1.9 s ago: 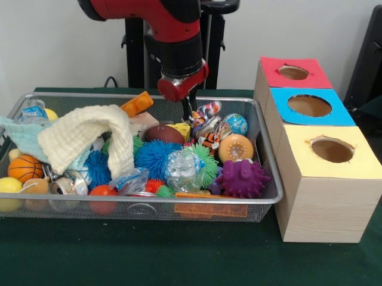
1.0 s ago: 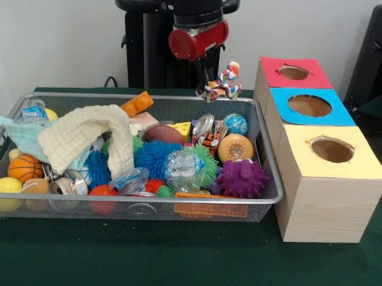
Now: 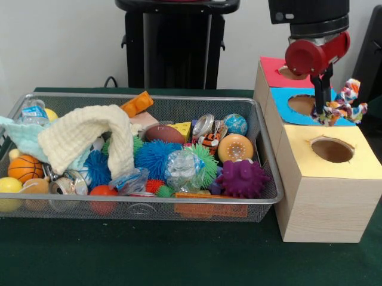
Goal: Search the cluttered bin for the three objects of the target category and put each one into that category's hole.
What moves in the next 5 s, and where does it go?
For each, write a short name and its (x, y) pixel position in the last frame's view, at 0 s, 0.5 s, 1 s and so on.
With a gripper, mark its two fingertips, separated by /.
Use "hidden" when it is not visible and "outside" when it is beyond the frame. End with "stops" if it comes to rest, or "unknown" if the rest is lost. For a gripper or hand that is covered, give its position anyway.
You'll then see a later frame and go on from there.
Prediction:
multicolored knotted rope toy: (341, 106) (329, 127) (318, 146) (314, 151) (321, 150) (332, 143) (338, 136) stops
gripper: (324, 109)/(324, 109) (312, 130)/(312, 130) (300, 149)/(300, 149) (296, 160)/(296, 160) (301, 157)/(301, 157) (314, 145)/(314, 145) (323, 140)/(323, 140) (324, 138)/(324, 138) (331, 136)/(319, 145) (332, 136)/(319, 145) (330, 130)/(319, 137)

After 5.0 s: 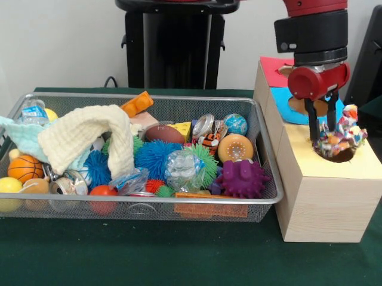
gripper: (330, 130)/(319, 137) (319, 100)/(311, 107) (300, 95)/(290, 101) (276, 103)/(263, 108) (242, 117)/(226, 122) (233, 115)/(218, 122) (234, 113)/(219, 121) (235, 119)/(221, 127) (231, 126)/(217, 134) (229, 129)/(215, 137) (230, 133)/(216, 142)

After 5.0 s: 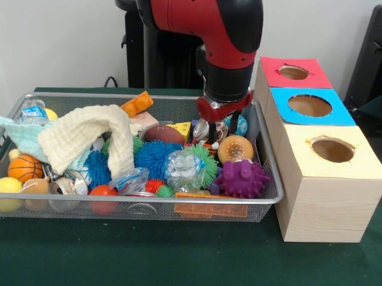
multicolored knotted rope toy: hidden (234, 144) (234, 145) (232, 146) (232, 145) (235, 143) (237, 139) (237, 139) (237, 141) (238, 143) (241, 135)
crushed silver can: (209, 130) (207, 133) (208, 134) (206, 134) (205, 130) (205, 126) (206, 127) (207, 127) (207, 128) (204, 128) (198, 130)
blue globe ball: (235, 126) (235, 127) (235, 127) (236, 127) (235, 127) hidden hidden hidden hidden hidden (224, 119)
toy hamburger: (236, 151) (236, 155) (237, 159) (236, 165) stops
long orange building block: (211, 205) (207, 205) (201, 204) (198, 203) stops
gripper: (230, 135)/(216, 143) (228, 143)/(215, 151) (228, 147)/(215, 153) (226, 160)/(212, 165) (228, 159)/(215, 165) (239, 151)/(227, 158) (243, 146)/(230, 154) (246, 144)/(233, 152) (245, 147)/(232, 156) (243, 149)/(231, 158) (246, 133)/(234, 143)

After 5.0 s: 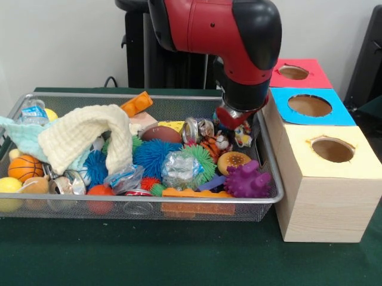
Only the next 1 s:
multicolored knotted rope toy: (241, 134) (246, 124) (245, 129)
striped toy tiger: (215, 146) (222, 140) (222, 141)
gripper: (246, 130)/(234, 140) (246, 119)/(238, 128) (242, 131)/(238, 134)

